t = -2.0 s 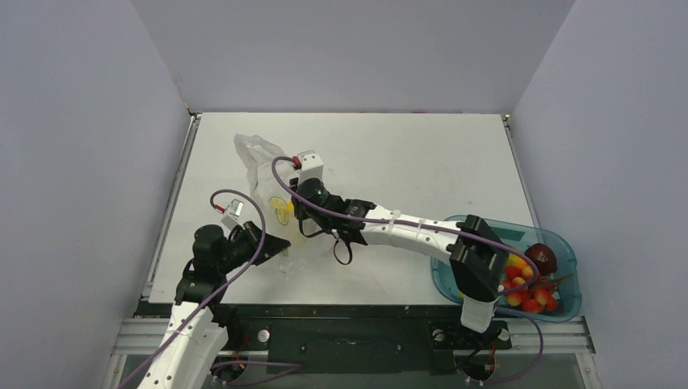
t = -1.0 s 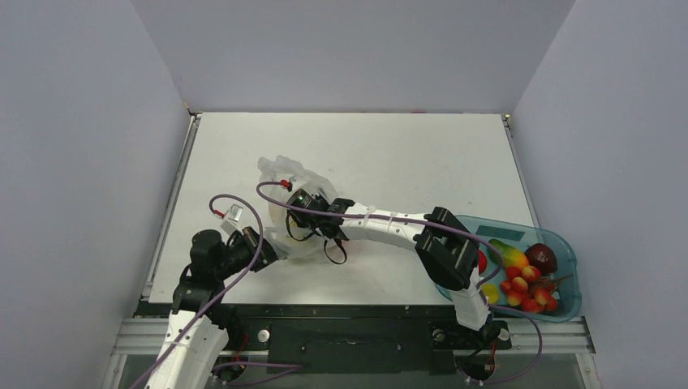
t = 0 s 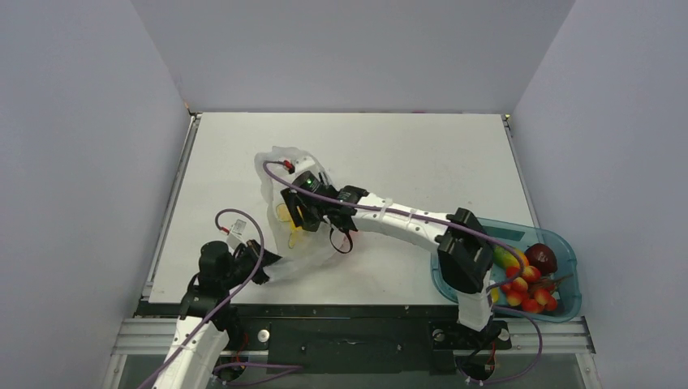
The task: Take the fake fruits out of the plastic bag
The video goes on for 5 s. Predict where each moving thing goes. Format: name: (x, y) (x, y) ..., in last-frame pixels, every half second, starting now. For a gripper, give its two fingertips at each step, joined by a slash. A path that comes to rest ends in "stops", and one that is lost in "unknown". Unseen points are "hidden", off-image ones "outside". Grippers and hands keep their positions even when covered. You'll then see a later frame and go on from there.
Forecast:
clear plastic bag with lemon print: (300, 215) (301, 217) (304, 223) (298, 232) (298, 234) (306, 236) (314, 231) (317, 228) (314, 220) (307, 217) (304, 213)
yellow fake banana: (297, 225) (300, 223) (302, 222) (299, 227) (301, 230) (301, 227) (309, 228) (312, 228) (305, 228) (297, 227) (292, 227)
light green fake starfruit: hidden hidden hidden (325, 217) (328, 218) hidden hidden hidden hidden (306, 217) (304, 215)
robot's left gripper: (293, 262)/(293, 262) (277, 248)/(283, 245) (279, 239)/(288, 234) (285, 245)/(289, 243) (289, 254)/(289, 254) (299, 258)/(299, 258) (303, 253)/(303, 253) (304, 250)/(304, 250) (292, 223)/(292, 223) (294, 239)/(294, 239) (297, 245)/(297, 245)
robot's right gripper: (296, 213)/(315, 204) (298, 230)/(315, 221) (304, 255)/(312, 250) (289, 293)/(293, 289) (295, 257)/(304, 252) (307, 236)/(321, 231) (335, 236)/(351, 231) (341, 233)/(359, 227) (316, 164)/(331, 160) (312, 212)/(322, 208) (316, 214)/(327, 211)

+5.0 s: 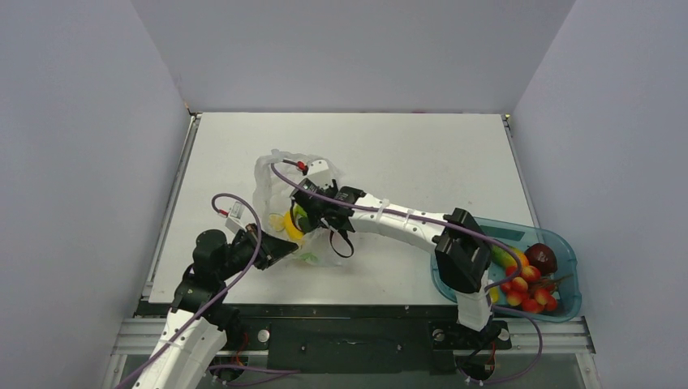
clear plastic bag with lemon print: (304, 213) (302, 213) (312, 216) (312, 222) (311, 228) (309, 237) (307, 230) (312, 228) stops
red fake apple: hidden hidden hidden hidden hidden hidden hidden (299, 214) (291, 199) (278, 178) hidden
dark green fake avocado: (305, 222) (306, 224) (314, 228) hidden hidden hidden hidden (316, 232) stops
yellow fake banana: (292, 227) (293, 227) (301, 230) (307, 231) (311, 233) (308, 234) (299, 236) (298, 232) stops
light green fake starfruit: (304, 215) hidden hidden hidden hidden hidden hidden (335, 226) stops
robot's right gripper: (317, 214)/(328, 211) (307, 216)/(321, 215) (332, 230)/(352, 227) (330, 241)/(353, 232) (342, 254)/(365, 242) (344, 262)/(361, 253) (315, 236)/(331, 228) (292, 220)/(309, 214) (282, 203)/(299, 198) (268, 181)/(286, 176) (318, 176)/(335, 171)

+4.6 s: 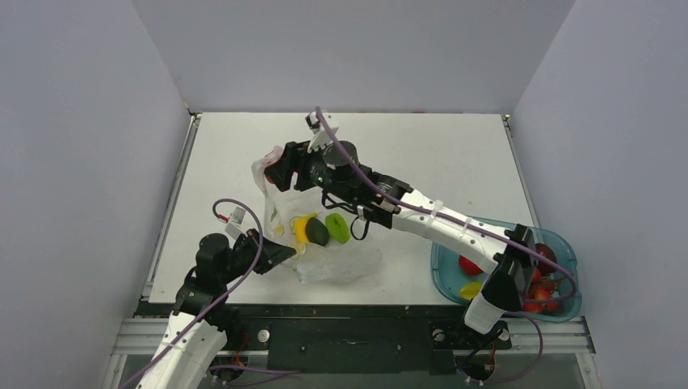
clear plastic bag with lemon print: (316, 227) (315, 227) (314, 227) (313, 228) (313, 229) (313, 231) (312, 235) (313, 238) stops
red fake apple: (276, 172) hidden hidden hidden hidden (455, 250) hidden (455, 250) stops
robot's left gripper: (295, 250)/(295, 250) (292, 251)/(292, 251) (291, 246)/(291, 246) (291, 246)/(291, 246) (292, 247)/(292, 247) (293, 249)/(293, 249) (296, 256)/(296, 256) (295, 260)/(295, 260) (296, 270)/(296, 270) stops
robot's right gripper: (267, 171)/(284, 167) (357, 188)/(375, 183) (449, 210)/(469, 218) (454, 230)/(472, 240) (448, 236)/(470, 252) (429, 214)/(457, 227) (318, 227)/(335, 219) (294, 239)/(304, 235) (311, 253)/(315, 251) (308, 257)/(310, 256) (301, 230)/(315, 225)

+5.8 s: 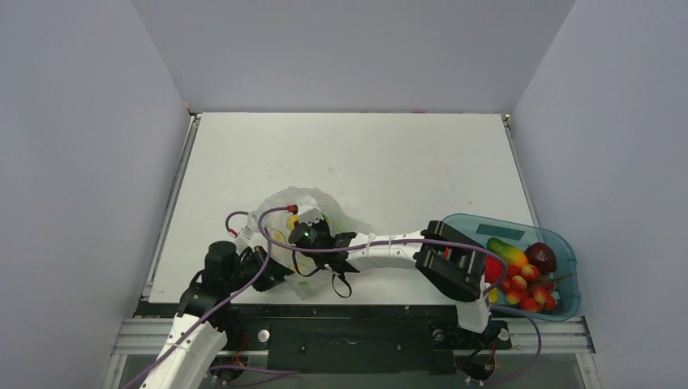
dark green fake avocado: hidden hidden hidden hidden hidden hidden hidden (294, 217) (334, 210) (428, 194) hidden
robot's left gripper: (295, 274)/(295, 274) (295, 274)/(295, 274) (296, 271)/(296, 271) (297, 270)/(297, 270) (297, 270)/(297, 270) (298, 269)/(298, 269) (297, 266)/(297, 266) (296, 265)/(296, 265) stops
robot's right gripper: (312, 233)/(317, 231) (311, 224)/(311, 224) (298, 224)/(318, 219) (292, 217)/(312, 214) (296, 218)/(312, 216) (296, 216)/(309, 213) (293, 218)/(306, 214) (285, 224)/(297, 220) (314, 222)/(326, 217) (453, 212)/(468, 219) (481, 229)/(493, 240)

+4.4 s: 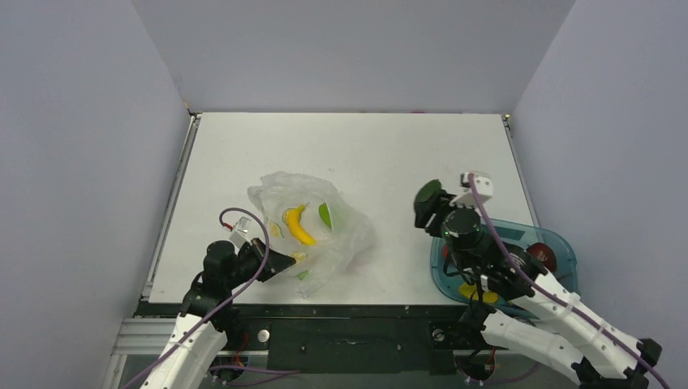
dark green fake avocado: (428, 194) hidden hidden hidden hidden hidden (479, 246) (479, 246) (479, 246) hidden hidden
robot's right gripper: (418, 204)/(432, 207) (477, 226)/(490, 236) (474, 241)/(484, 252) (465, 231)/(485, 250) (390, 210)/(415, 211) (297, 223)/(307, 219) (290, 230)/(296, 227) (295, 234)/(304, 228) (298, 234)/(304, 230) (292, 224)/(299, 220) (287, 249)/(292, 244)

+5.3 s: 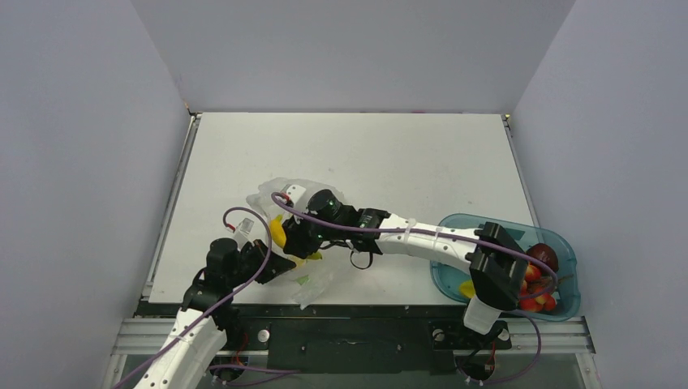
yellow fake banana: (282, 233) (278, 227) (317, 201) (421, 196) (490, 231) (473, 274) (467, 284) stops
robot's right gripper: (285, 250)/(290, 244) (284, 245)/(288, 238) (319, 221)/(323, 215) (429, 201)/(437, 203) (472, 231)/(479, 238) (474, 255)/(479, 262) (469, 241)/(484, 261) (372, 205)/(396, 208) (295, 234)/(310, 226) (285, 235)/(297, 227) (303, 223)/(312, 220)

